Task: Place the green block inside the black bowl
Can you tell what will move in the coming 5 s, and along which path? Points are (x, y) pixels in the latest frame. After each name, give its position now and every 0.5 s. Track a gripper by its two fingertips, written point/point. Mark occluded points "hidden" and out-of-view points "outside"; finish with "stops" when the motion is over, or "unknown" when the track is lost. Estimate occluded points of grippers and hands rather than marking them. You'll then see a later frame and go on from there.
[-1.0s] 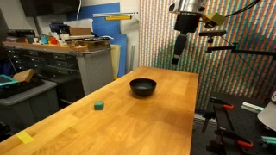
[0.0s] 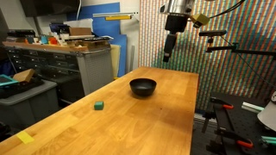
green block: (99, 105) (99, 105) (99, 105) (99, 105) (99, 105) (99, 105) (99, 105) (99, 105) (97, 99) (95, 85) (105, 73)
gripper: (168, 57)/(166, 62) (150, 58)/(148, 62) (130, 64)/(128, 69) (114, 75)/(113, 81) (105, 87)/(106, 94) (103, 97)/(103, 104) (101, 102)/(101, 109) (100, 105)/(100, 109) (98, 99)/(98, 103) (96, 84)/(95, 87) (104, 69)/(102, 72)

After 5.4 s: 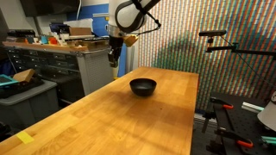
green block: (114, 64) (128, 63) (138, 67) (146, 74) (150, 77) (146, 80) (144, 84) (142, 86) stops
gripper: (115, 64)/(113, 67) (130, 62)/(127, 65) (140, 66)/(137, 69) (147, 74)/(144, 77) (151, 76)/(148, 79) (148, 80)/(144, 82) (145, 84)/(141, 86) (143, 86)/(140, 87) (146, 82)/(138, 86) (146, 76)/(138, 78) (147, 67)/(140, 68)

